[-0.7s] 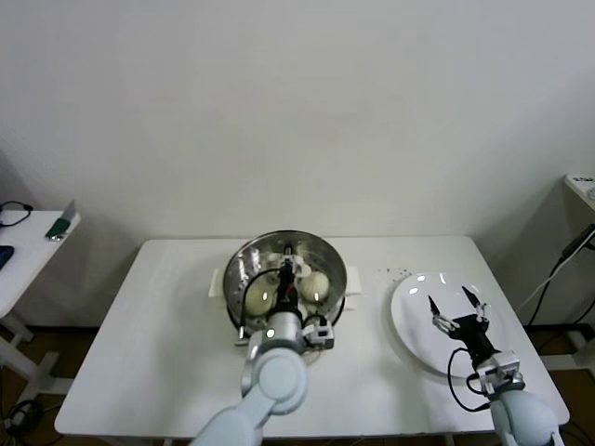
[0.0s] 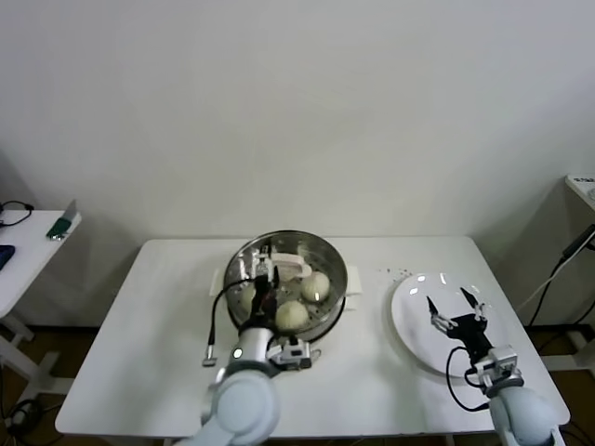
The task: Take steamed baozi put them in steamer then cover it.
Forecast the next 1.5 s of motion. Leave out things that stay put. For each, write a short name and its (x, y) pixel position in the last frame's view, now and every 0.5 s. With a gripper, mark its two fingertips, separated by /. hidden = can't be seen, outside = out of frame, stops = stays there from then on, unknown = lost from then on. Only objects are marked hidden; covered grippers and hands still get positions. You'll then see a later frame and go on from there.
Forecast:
robot's left gripper: (271, 242)/(277, 269) (217, 248)/(239, 274) (151, 281)/(192, 293) (120, 314)/(164, 314)
robot's right gripper: (464, 289)/(430, 296) (462, 290)/(427, 297) (455, 294)/(420, 302) (453, 299)/(419, 307)

